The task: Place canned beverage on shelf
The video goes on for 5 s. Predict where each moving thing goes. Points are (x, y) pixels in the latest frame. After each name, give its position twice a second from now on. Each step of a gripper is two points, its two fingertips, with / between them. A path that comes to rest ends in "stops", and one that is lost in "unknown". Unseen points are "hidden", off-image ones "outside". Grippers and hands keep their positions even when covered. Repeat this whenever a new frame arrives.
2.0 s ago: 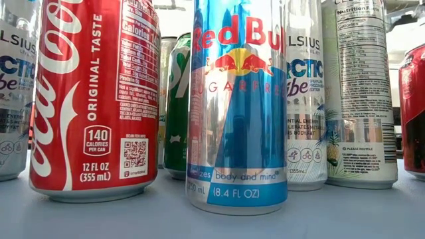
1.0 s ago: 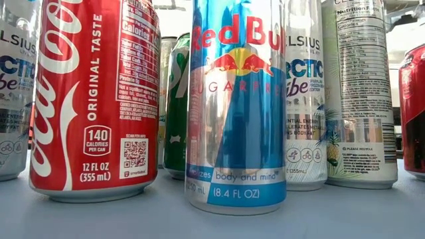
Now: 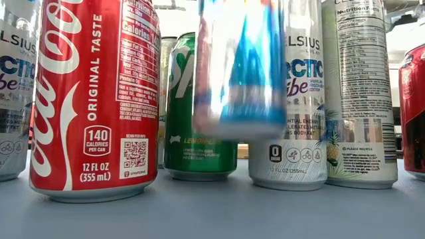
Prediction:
blue and silver Red Bull can: (241, 45) (236, 15) (226, 9) (203, 28) hidden hidden hidden hidden hidden hidden hidden
robot's left gripper: outside outside outside (211, 11)/(207, 0) (207, 46)/(204, 40) (206, 70)/(201, 66) (205, 83)/(198, 81) (204, 90)/(197, 89) (204, 97)/(197, 97) (200, 100)/(192, 100) (200, 97)/(193, 97)

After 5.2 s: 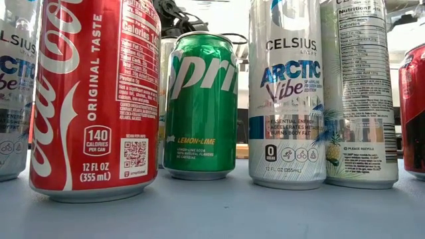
robot's left gripper: (199, 98)/(192, 98) (198, 89)/(190, 91) (191, 43)/(187, 43) outside outside outside (158, 16)/outside (151, 32)/outside (148, 38)/(99, 13) outside outside

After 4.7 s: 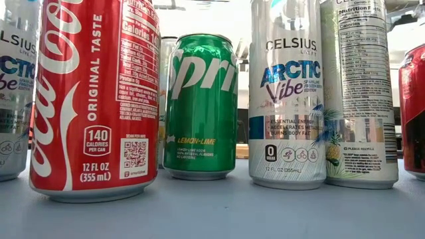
robot's left gripper: outside outside (108, 6)/outside (130, 31)/(103, 22) (147, 66)/(118, 60) (153, 78)/(120, 73) (156, 61)/(126, 50) (148, 51)/(148, 39) (136, 51)/(154, 42) (133, 61)/(152, 54) (131, 64)/(149, 57)

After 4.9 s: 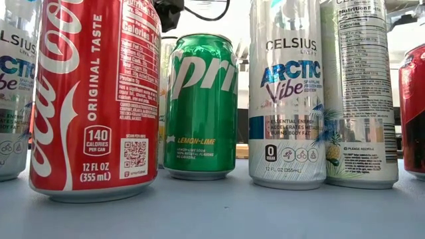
robot's left gripper: (132, 61)/(150, 54) (132, 70)/(149, 65) (133, 70)/(150, 64) (127, 68)/(142, 64) (131, 70)/(146, 64) (132, 64)/(147, 57) (134, 62)/(148, 54) (134, 65)/(148, 58) (125, 76)/(140, 69) (132, 76)/(145, 68) (133, 76)/(143, 69)

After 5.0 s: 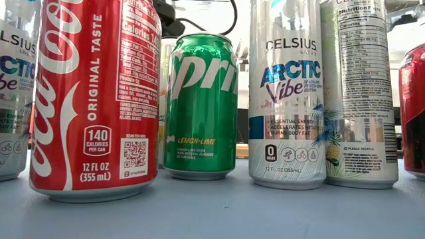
robot's left gripper: (133, 76)/(143, 69) (138, 62)/(139, 50) (165, 50)/(157, 40) (176, 65)/(166, 61) (182, 84)/(171, 82) (184, 88)/(173, 86) (184, 88)/(174, 86) (184, 88)/(172, 86) (184, 88)/(173, 86) (184, 88)/(172, 84) (192, 76)/(181, 74)

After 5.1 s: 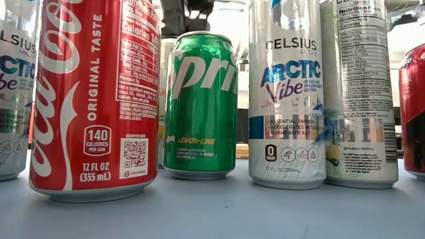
robot's left gripper: (195, 67)/(186, 65) outside outside outside outside outside outside outside outside outside outside
robot's right gripper: outside (202, 18)/(213, 25) (198, 69)/(210, 73) (194, 100)/(205, 102) (191, 107)/(201, 109) (189, 105)/(200, 108) (187, 116)/(198, 118) (191, 119)/(201, 120) (197, 80)/(204, 81) (188, 86)/(192, 88) (187, 91)/(191, 93)

